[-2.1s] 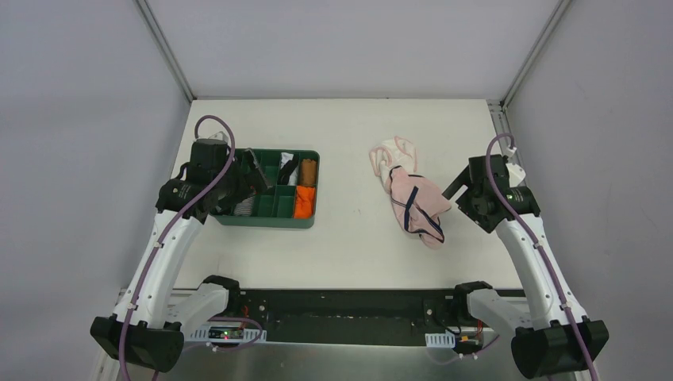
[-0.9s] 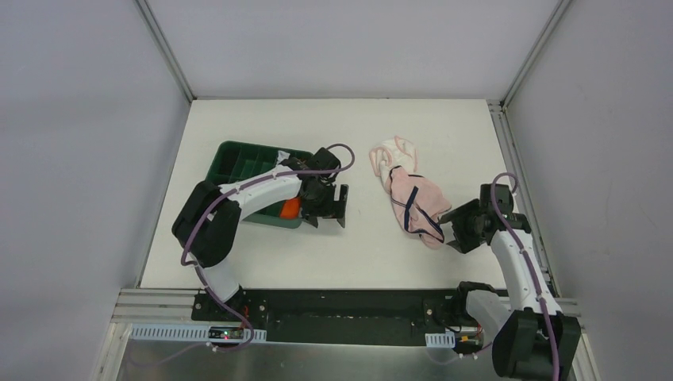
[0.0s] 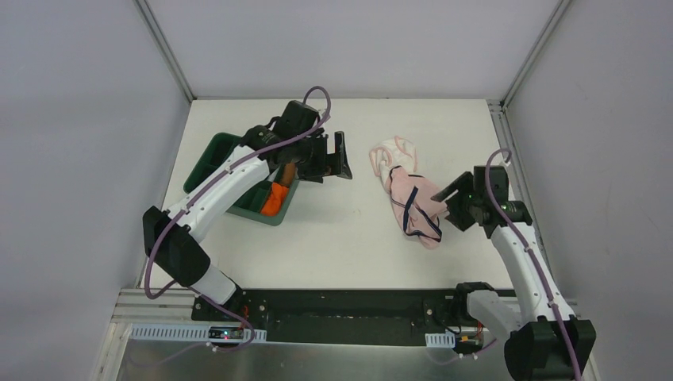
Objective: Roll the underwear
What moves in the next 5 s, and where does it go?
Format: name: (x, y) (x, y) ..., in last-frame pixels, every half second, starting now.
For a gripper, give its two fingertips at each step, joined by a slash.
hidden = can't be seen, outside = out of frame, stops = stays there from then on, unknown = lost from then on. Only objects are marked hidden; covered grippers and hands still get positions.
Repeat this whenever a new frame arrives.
pink underwear with navy trim: (419, 205) (419, 205) (400, 223) (401, 229) (403, 235) (402, 235) (396, 232) (373, 221) (373, 221) (377, 213) (387, 191)
robot's left gripper: (323, 179)/(352, 176) (319, 188)/(348, 183) (309, 184)/(338, 175) (345, 204)/(371, 202) (385, 199)/(409, 210) (384, 202)/(398, 211) (376, 199)/(379, 200) (324, 203)/(346, 204) (316, 193)/(340, 191) (331, 198)/(334, 198) (343, 180)/(345, 180)
robot's right gripper: (434, 198)/(447, 215) (432, 239)/(432, 239) (390, 253)/(396, 256) (423, 225)/(432, 235) (437, 232)/(445, 254) (445, 236)/(450, 260) (434, 240)/(441, 263) (414, 252)/(422, 270) (378, 256)/(388, 276) (381, 258)/(381, 259) (432, 201)/(432, 201)

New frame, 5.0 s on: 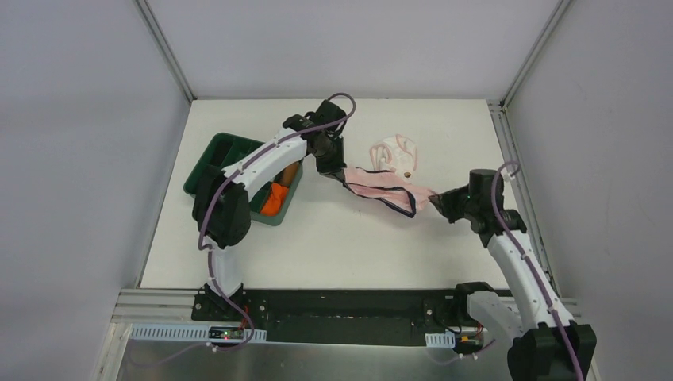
pink underwear with navy trim: (388, 189) (388, 198) (389, 207) (393, 204) (403, 184) (388, 182) (374, 208) (373, 217) stops
white underwear with pink trim: (393, 161) (393, 161) (393, 161) (393, 161) (393, 161) (393, 161) (393, 161) (393, 161) (413, 158) (443, 157) (447, 160)
robot's left gripper: (344, 180)/(345, 180) (333, 213)/(356, 210) (322, 207)/(342, 203) (334, 215)/(341, 213) (341, 191)/(342, 191) (334, 135)/(335, 134) (310, 225)/(335, 217) (313, 211)/(333, 205) (309, 216)/(332, 206) (309, 222)/(334, 213) (317, 233)/(332, 229)
robot's right gripper: (431, 199)/(431, 199) (431, 215)/(441, 230) (418, 246)/(420, 261) (411, 251)/(411, 256) (423, 216)/(423, 216) (440, 157)/(440, 157) (424, 220)/(434, 235) (399, 170)/(402, 172) (405, 152)/(408, 155) (434, 156)/(441, 162) (412, 200)/(423, 210)

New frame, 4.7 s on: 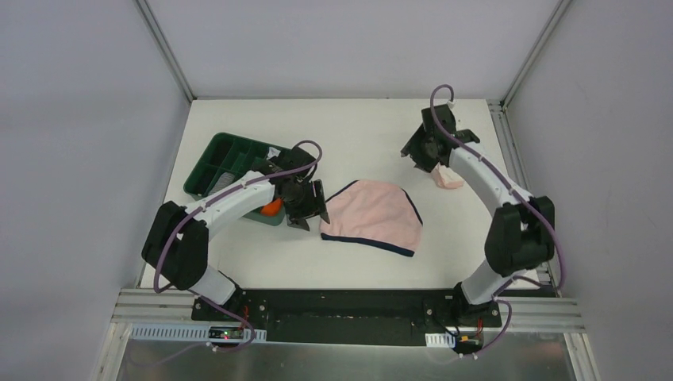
pink underwear with navy trim: (373, 217) (373, 217) (377, 213) (380, 210) (384, 206) (380, 206) (380, 206) (380, 206) (383, 202) stops
robot's left gripper: (310, 227)/(329, 221) (320, 234)/(329, 232) (329, 198)/(338, 196) (353, 205)/(366, 207) (374, 232)/(388, 240) (401, 242)/(414, 255) (400, 245)/(408, 254) (396, 250)/(397, 251) (392, 248)/(393, 249) (394, 201)/(395, 201) (436, 152)/(437, 152)
robot's right gripper: (406, 155)/(418, 164) (418, 225)/(425, 232) (420, 240)/(423, 244) (425, 235)/(430, 243) (434, 229)/(439, 238) (449, 241)/(453, 255) (455, 244)/(459, 258) (434, 237)/(440, 255) (421, 239)/(426, 255) (424, 225)/(429, 245) (428, 227)/(433, 248)

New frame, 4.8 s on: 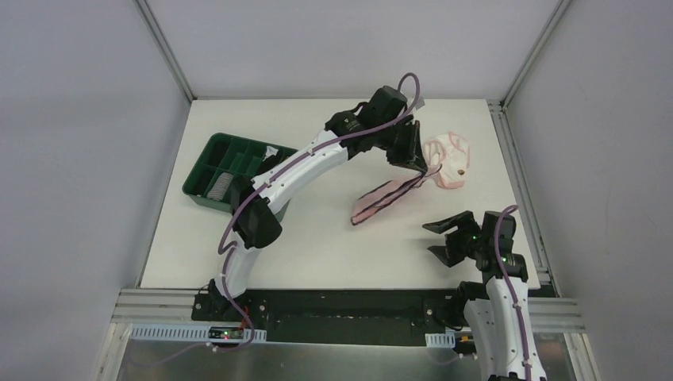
pink underwear with navy trim: (388, 196) (384, 208) (383, 213) (383, 213) (385, 200) (388, 178) (389, 172) (387, 194) (385, 216) stops
robot's left gripper: (426, 168)/(427, 168) (366, 172)/(367, 172) (336, 207)/(337, 207) (337, 205)/(338, 205) (334, 207)/(335, 207) (352, 120)/(353, 120) (326, 222)/(344, 218) (342, 216)/(350, 214) (344, 229)/(348, 228) (340, 232)/(344, 232) (340, 233)/(344, 232)
robot's right gripper: (424, 226)/(430, 246) (432, 225)/(439, 246) (421, 245)/(427, 263) (408, 249)/(412, 260) (418, 246)/(418, 246) (449, 137)/(449, 137) (425, 225)/(430, 233) (430, 232)/(437, 243) (427, 249)/(434, 261) (424, 248)/(429, 255) (425, 248)/(425, 248)

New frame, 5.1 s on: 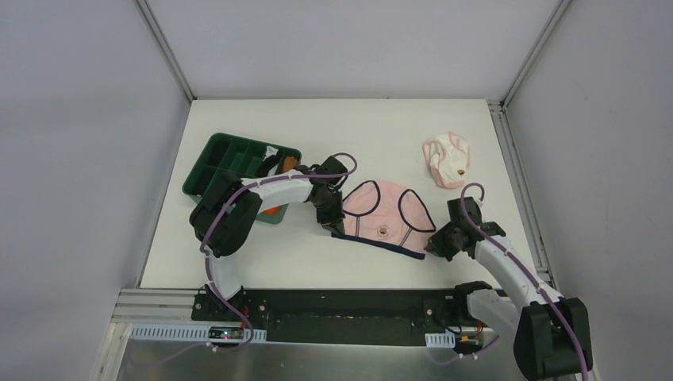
pink underwear with navy trim: (385, 219) (379, 215) (371, 214) (362, 213) (361, 214) (366, 221) (377, 234) (367, 232) (363, 234) stops
robot's left gripper: (340, 232)/(344, 232) (340, 232)/(344, 232) (336, 227)/(341, 226) (322, 234)/(326, 232) (320, 231)/(325, 229) (313, 219)/(318, 217) (321, 231)/(326, 229) (328, 239)/(333, 238) (331, 239)/(335, 238) (331, 239)/(335, 238) (315, 232)/(321, 230)
robot's right gripper: (427, 248)/(427, 248) (410, 224)/(410, 224) (371, 213)/(371, 213) (356, 214)/(356, 214) (361, 219)/(361, 219) (400, 250)/(400, 250) (422, 260)/(422, 260) (383, 230)/(383, 230) (345, 233)/(345, 233) (333, 236)/(333, 236) (334, 230)/(346, 234)

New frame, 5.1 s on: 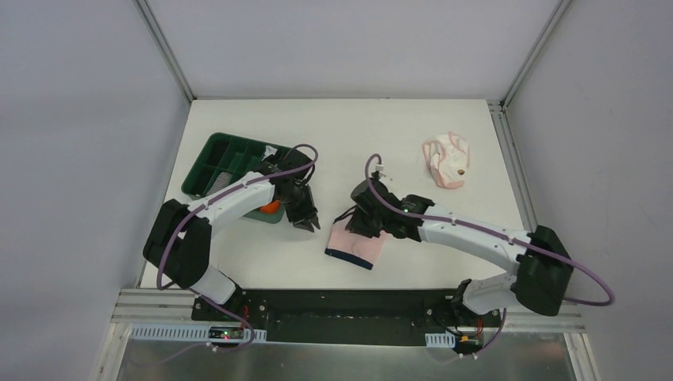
robot's left gripper: (314, 229)/(319, 227) (329, 241)/(334, 239) (326, 236)/(331, 235) (318, 241)/(327, 239) (311, 240)/(330, 238) (322, 244)/(335, 243) (330, 248)/(331, 248) (330, 248)/(331, 248) (330, 248)/(331, 248) (331, 246)/(332, 245) (335, 243)/(336, 243)
robot's right gripper: (348, 227)/(351, 228) (378, 238)/(378, 238) (377, 221)/(377, 221) (392, 211)/(392, 211) (394, 203)/(396, 204) (383, 206)/(385, 207) (365, 205)/(370, 209) (341, 217)/(348, 223) (335, 216)/(342, 222) (337, 218)/(341, 221) (340, 217)/(347, 221)

